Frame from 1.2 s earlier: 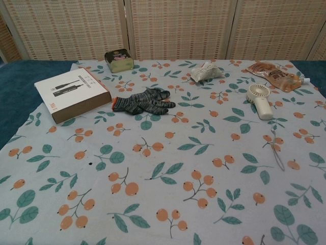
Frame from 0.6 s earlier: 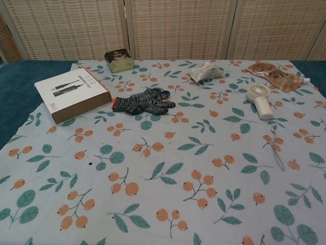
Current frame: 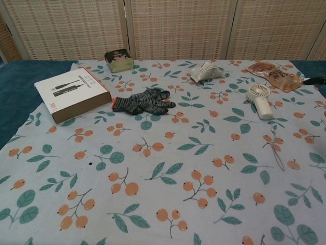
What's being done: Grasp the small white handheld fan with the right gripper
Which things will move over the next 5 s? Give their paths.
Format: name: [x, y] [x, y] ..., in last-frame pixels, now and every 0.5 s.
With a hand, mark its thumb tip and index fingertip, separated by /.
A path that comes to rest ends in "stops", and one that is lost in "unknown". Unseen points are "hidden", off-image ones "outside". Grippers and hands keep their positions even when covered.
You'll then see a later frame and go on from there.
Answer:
five-fingered robot hand: [325, 99]/[303, 83] [314, 102]/[288, 90] [300, 104]/[277, 94] [290, 107]/[269, 97] [288, 107]/[267, 97] [285, 109]/[265, 98] [282, 109]/[262, 99] [281, 107]/[261, 98] [281, 107]/[262, 96] [282, 108]/[262, 97] [283, 110]/[263, 98]

